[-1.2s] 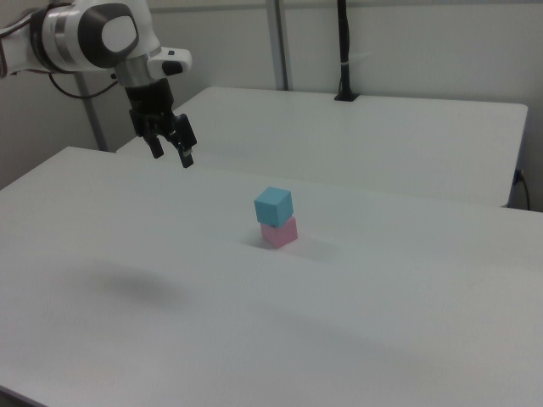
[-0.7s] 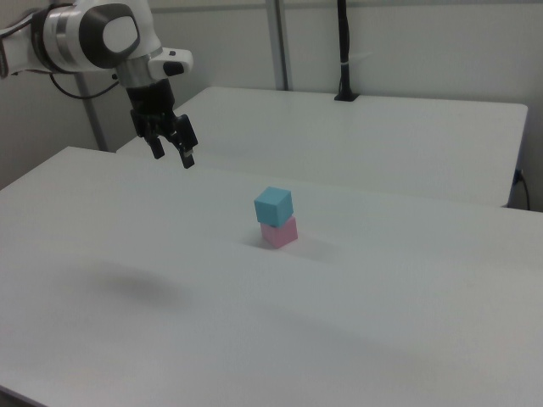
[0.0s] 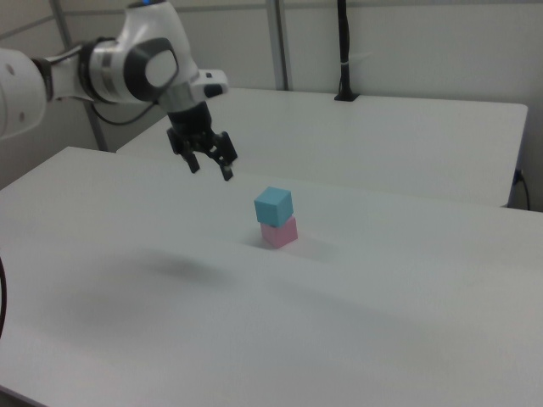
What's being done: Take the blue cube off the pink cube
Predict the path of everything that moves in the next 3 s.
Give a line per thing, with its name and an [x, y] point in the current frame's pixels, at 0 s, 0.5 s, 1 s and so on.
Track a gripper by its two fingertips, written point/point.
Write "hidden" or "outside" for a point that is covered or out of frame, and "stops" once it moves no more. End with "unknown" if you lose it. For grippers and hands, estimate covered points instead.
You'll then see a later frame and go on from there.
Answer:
blue cube: [274, 207] [274, 207] [274, 207] [266, 209] [247, 215] [229, 221] [218, 224]
gripper: [227, 178]/[196, 171] [266, 202]/[236, 195] [281, 206]/[251, 200] [280, 206]/[262, 202] [247, 200]/[230, 196] [225, 222]/[205, 217] [216, 204]/[192, 200]

